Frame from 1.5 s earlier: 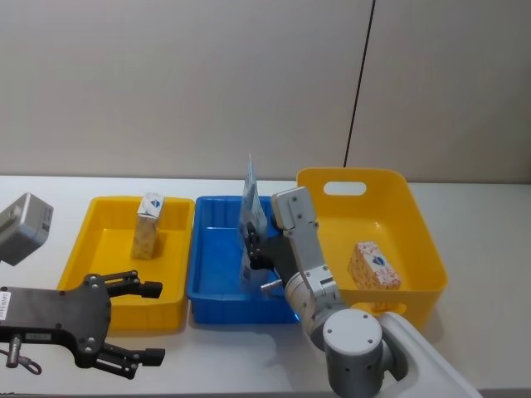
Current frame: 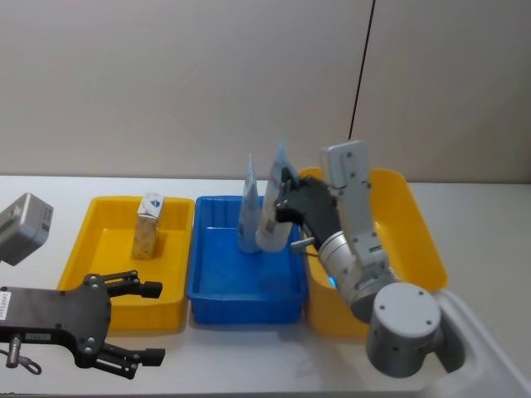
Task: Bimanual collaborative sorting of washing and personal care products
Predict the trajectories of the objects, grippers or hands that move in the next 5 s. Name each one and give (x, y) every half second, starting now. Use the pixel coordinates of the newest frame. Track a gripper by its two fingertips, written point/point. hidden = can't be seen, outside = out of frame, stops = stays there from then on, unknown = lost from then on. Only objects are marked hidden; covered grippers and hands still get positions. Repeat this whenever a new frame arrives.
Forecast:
light blue refill pouch: (276, 201) (324, 169) (358, 165) (360, 178) (358, 200) (356, 225) (355, 244) (354, 265) (352, 283) stops
robot's right gripper: (285, 169)/(287, 169) (337, 139)/(339, 139) (371, 138)/(373, 138) (373, 151)/(375, 151) (368, 170)/(370, 170) (353, 181)/(366, 178) (336, 168)/(373, 162) (325, 147)/(378, 141) (319, 127)/(372, 122) (303, 142)/(353, 130) (293, 185)/(336, 161)

